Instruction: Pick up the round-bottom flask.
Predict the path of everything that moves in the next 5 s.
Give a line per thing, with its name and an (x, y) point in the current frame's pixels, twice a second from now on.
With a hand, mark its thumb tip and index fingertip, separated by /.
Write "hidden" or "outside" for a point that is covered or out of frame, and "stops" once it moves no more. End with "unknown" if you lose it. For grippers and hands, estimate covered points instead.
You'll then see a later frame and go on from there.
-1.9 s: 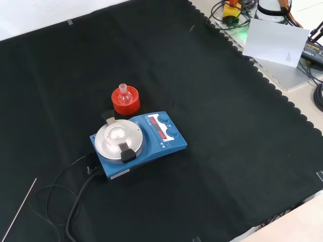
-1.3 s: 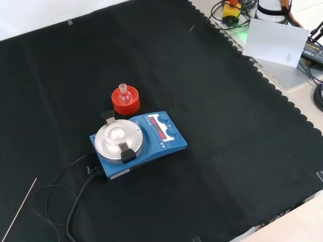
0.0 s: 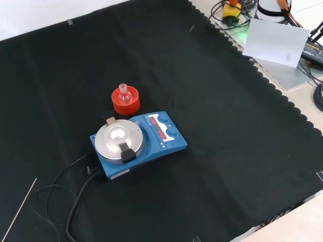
white robot hand: outside outside outside (133, 39)/(106, 35) (133, 48)/(106, 44) (132, 59)/(104, 55) (132, 65)/(108, 63) (131, 72)/(108, 70) (130, 76)/(106, 75) (131, 80)/(105, 79) (132, 84)/(106, 83)

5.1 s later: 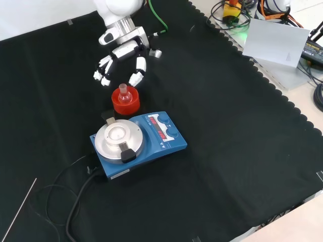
white robot hand: (132, 84)/(106, 84) (131, 83)/(105, 83) (131, 86)/(105, 85) (131, 88)/(106, 86) (131, 90)/(107, 88) (131, 91)/(109, 88) (130, 91)/(110, 89) (130, 91)/(111, 89) (129, 91)/(113, 89) (128, 92)/(113, 89) (128, 92)/(116, 88)

